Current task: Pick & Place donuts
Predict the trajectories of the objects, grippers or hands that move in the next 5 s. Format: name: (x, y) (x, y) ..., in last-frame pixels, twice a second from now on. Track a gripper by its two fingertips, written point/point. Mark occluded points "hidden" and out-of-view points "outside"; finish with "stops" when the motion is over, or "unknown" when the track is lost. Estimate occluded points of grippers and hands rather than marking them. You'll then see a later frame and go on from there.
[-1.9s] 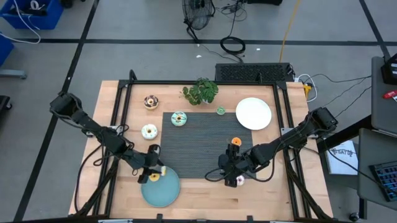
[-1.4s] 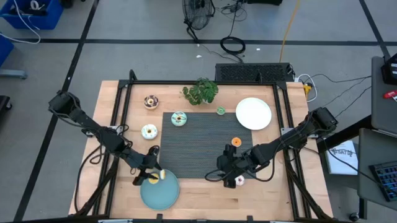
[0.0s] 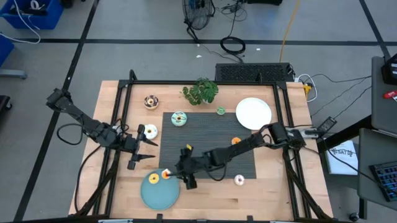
robot's left gripper: (159, 146)/(156, 157) (159, 146)/(157, 156) (159, 145)/(157, 156) (159, 145)/(157, 155) (159, 145)/(157, 155) (158, 152)/(155, 162) (164, 166)/(161, 175) (167, 169)/(164, 178) (165, 179)/(161, 188) (164, 175)/(161, 184) (166, 173)/(162, 182)
robot's right gripper: (177, 178)/(175, 167) (173, 177)/(172, 166) (171, 177)/(170, 167) (170, 179)/(169, 169) (169, 186)/(167, 177) (174, 190)/(171, 180) (197, 168)/(196, 156) (204, 165)/(205, 153) stops

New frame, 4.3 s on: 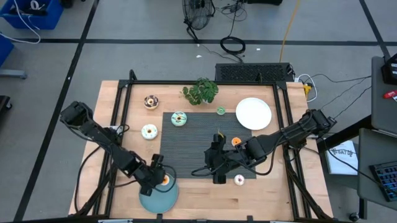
yellow donut: (164, 180) (165, 180) (166, 179) (154, 198) (148, 207) (149, 200) hidden (138, 187) hidden hidden hidden
robot's left gripper: (165, 174)/(162, 183) (165, 175)/(162, 184) (165, 177)/(164, 180) (152, 198)/(151, 198) (151, 204)/(150, 205) (153, 198)/(154, 203) (148, 194)/(146, 201) (147, 197)/(145, 201) (145, 179)/(144, 183) (136, 185)/(136, 189) (139, 188)/(139, 192)

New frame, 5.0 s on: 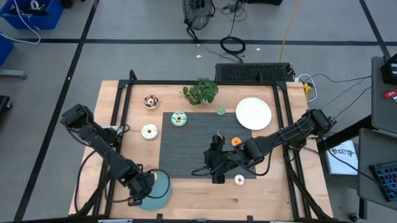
yellow donut: hidden hidden hidden hidden hidden (152, 213) (158, 206) (162, 203) (163, 202) (164, 198) (165, 193)
yellow donut: (152, 176) (151, 174) (150, 173) hidden (162, 175) (162, 175) hidden hidden hidden hidden hidden
teal plate: (151, 190) (149, 187) (148, 186) (152, 185) (160, 188) stops
robot's left gripper: (139, 188)/(139, 192) (137, 188)/(136, 192) (137, 180)/(137, 184) (144, 181)/(143, 182) (149, 194)/(149, 194) (151, 213)/(151, 213) (156, 208)/(156, 208) (160, 206)/(159, 208) (161, 205)/(157, 208) (163, 203)/(159, 206) (168, 193)/(163, 198)

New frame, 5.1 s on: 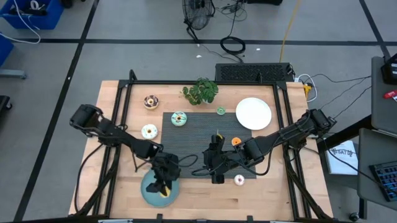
yellow donut: hidden (163, 173) (163, 173) (163, 173) (163, 173) (163, 173) (162, 172) (159, 171) (156, 170) stops
pale pink donut: (239, 180) (239, 180) (239, 180) (239, 180) (239, 180) (239, 180) (237, 181) (236, 182) (234, 182) (228, 170) (224, 159)
robot's left gripper: (170, 191)/(165, 197) (173, 159)/(171, 168) (166, 140)/(165, 148) (160, 129)/(159, 136) (158, 120)/(158, 127) (158, 117)/(158, 124) (157, 114)/(158, 122) (157, 114)/(158, 121) (157, 114)/(158, 121) (160, 120)/(159, 127) (180, 138)/(179, 146)
robot's right gripper: (202, 165)/(203, 153) (205, 165)/(206, 153) (214, 158)/(216, 146) (228, 140)/(232, 129) (239, 167)/(239, 156) (243, 180)/(244, 172) (242, 188)/(241, 179) (239, 186)/(238, 176) (235, 186)/(234, 178) (227, 177)/(227, 173) (219, 152)/(219, 147)

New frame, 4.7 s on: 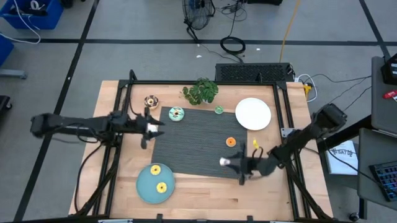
pale pink donut: (225, 162) (223, 157) (221, 153) stops
robot's left gripper: (166, 125)/(166, 133) (193, 144)/(193, 153) (214, 149)/(213, 157) (217, 146)/(216, 154) (217, 146)/(217, 154) (218, 149)/(217, 157) (220, 145)/(218, 157) (220, 143)/(220, 151) (220, 147)/(219, 152) (220, 150)/(220, 151) (220, 151)/(220, 151)
robot's right gripper: (223, 163)/(223, 158) (218, 151)/(219, 146) (218, 153)/(219, 148) (218, 153)/(219, 148) (218, 153)/(219, 147) (218, 153)/(219, 147) (218, 152)/(219, 147) (218, 153)/(219, 147) (218, 153)/(219, 148) (218, 156)/(218, 151) (219, 151)/(219, 148)

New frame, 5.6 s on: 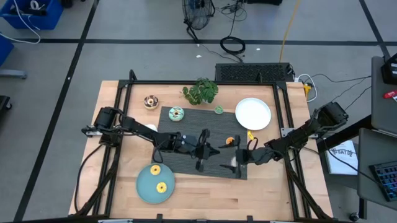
yellow donut: (155, 170) (155, 170) (155, 170) (152, 170) (150, 170) stops
pale pink donut: (235, 162) (239, 169) (239, 169) (235, 170) (233, 168) (231, 166) (229, 165) (227, 164) (225, 164) (223, 163) (221, 161)
dark gray placemat: (201, 143) (201, 143) (201, 143) (198, 142) (196, 140) (195, 140) (195, 140) (194, 140) stops
mint striped donut: (176, 113) (176, 113) (176, 113) (174, 112) (172, 111) (171, 111) stops
orange donut: (231, 142) (231, 142) (231, 142) (227, 142) (225, 140) (225, 139) (225, 139) (223, 139) stops
robot's right gripper: (218, 164)/(218, 148) (229, 172)/(228, 158) (241, 176)/(243, 163) (237, 176)/(240, 164) (236, 171)/(238, 159) (234, 169)/(235, 161) (231, 167)/(232, 161) (231, 170)/(232, 159) (227, 170)/(228, 160) (225, 165)/(226, 160) (221, 163)/(221, 161)

